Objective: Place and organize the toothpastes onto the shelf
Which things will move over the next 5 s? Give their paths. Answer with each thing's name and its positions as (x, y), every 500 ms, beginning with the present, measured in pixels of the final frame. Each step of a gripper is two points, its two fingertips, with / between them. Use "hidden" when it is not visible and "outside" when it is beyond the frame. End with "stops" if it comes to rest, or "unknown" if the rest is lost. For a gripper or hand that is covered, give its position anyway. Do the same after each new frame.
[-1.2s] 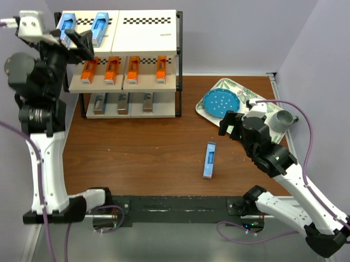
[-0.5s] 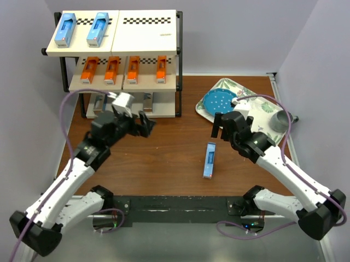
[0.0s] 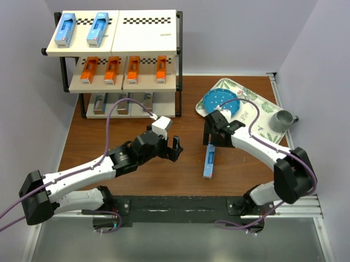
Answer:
blue toothpaste box: (209, 160) (209, 160) (207, 156) (203, 151) (200, 150) (202, 149) (206, 144) (200, 105) (175, 54) (141, 21) (130, 27)
robot's left gripper: (165, 140)/(182, 148) (165, 144)/(183, 153) (173, 150)/(189, 161) (189, 153)/(202, 169) (191, 150)/(200, 161) (193, 152)/(199, 160) (195, 150)/(200, 157) (187, 117)/(195, 122) (162, 58)/(172, 62) (128, 33)/(138, 33) (125, 39)/(135, 38)
robot's right gripper: (208, 143)/(227, 144) (207, 149)/(216, 150) (210, 145)/(216, 148) (207, 139)/(212, 144) (205, 139)/(210, 145) (205, 140)/(210, 145) (205, 127)/(218, 141) (230, 107)/(245, 116) (237, 113)/(255, 122) (239, 118)/(258, 126) (238, 119)/(259, 125)

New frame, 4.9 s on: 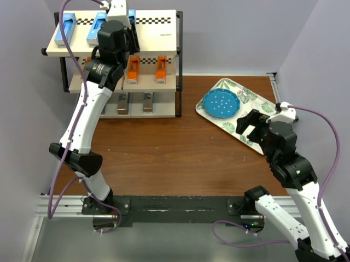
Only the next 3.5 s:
robot's left gripper: (125, 37)/(134, 36) (124, 39)/(133, 38) (124, 37)/(135, 36) (110, 32)/(135, 30) (62, 64)/(92, 60) (40, 126)/(66, 118) (42, 145)/(66, 134) (33, 151)/(57, 139)
robot's right gripper: (239, 119)/(259, 125) (237, 119)/(258, 125) (237, 119)/(258, 125) (238, 120)/(259, 125) (248, 121)/(271, 126) (255, 126)/(278, 132) (251, 132)/(272, 137) (249, 129)/(271, 135)

